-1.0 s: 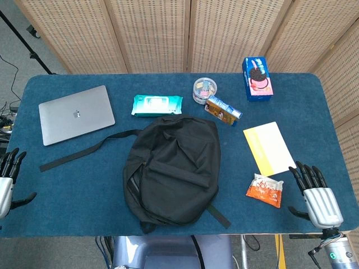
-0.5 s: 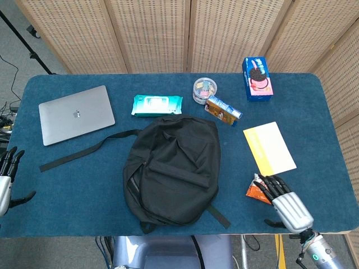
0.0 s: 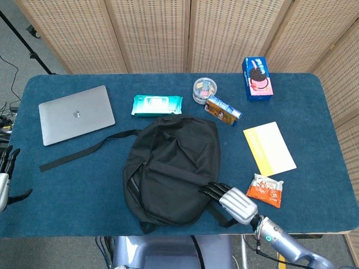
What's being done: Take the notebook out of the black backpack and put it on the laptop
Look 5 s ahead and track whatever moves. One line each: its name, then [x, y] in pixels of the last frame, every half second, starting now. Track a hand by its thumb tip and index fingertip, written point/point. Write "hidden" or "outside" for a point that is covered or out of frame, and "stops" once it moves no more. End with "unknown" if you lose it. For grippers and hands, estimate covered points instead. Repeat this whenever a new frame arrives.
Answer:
left robot hand: [31, 190]/[20, 149] [31, 189]/[19, 149] [30, 188]/[17, 148] [30, 188]/[17, 148] [34, 189]/[23, 149] [59, 193]/[57, 156] [98, 205]/[108, 178] [138, 204]/[152, 188] [154, 210]/[172, 189] [168, 206]/[187, 186] [173, 201]/[191, 183]
right robot hand: [221, 225]/[200, 191] [187, 226]/[164, 197] [173, 224]/[150, 199] [167, 217]/[155, 200] [165, 203]/[162, 191] [172, 177]/[167, 163] [182, 160]/[178, 146] [183, 158]/[178, 144] [181, 159]/[176, 143] [183, 157]/[179, 142] [185, 156]/[181, 141]

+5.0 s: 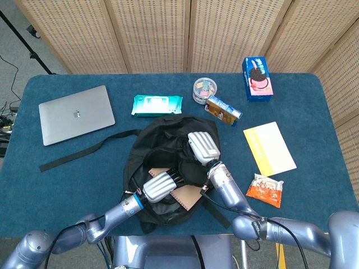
brown spiral notebook: [179, 183] [181, 179] [181, 177] [179, 176] [176, 175] [173, 176] [167, 178] [155, 178] [120, 153] [85, 144] [91, 135]
left robot hand: [173, 201]/[191, 183] [177, 196]/[194, 184] [177, 193]/[194, 183] [175, 191]/[191, 182] [172, 188]/[185, 182] [169, 186]/[178, 182] [159, 184]/[167, 179] [138, 181]/[147, 168] [102, 157]/[103, 144] [71, 149]/[69, 135] [66, 129]/[42, 102]
right robot hand: [185, 156]/[181, 141] [186, 155]/[182, 140] [188, 153]/[184, 138] [190, 152]/[186, 137] [193, 150]/[189, 135] [199, 147]/[195, 133] [202, 147]/[198, 134] [204, 149]/[200, 135] [204, 154]/[200, 140] [203, 160]/[199, 146] [201, 168]/[197, 154]

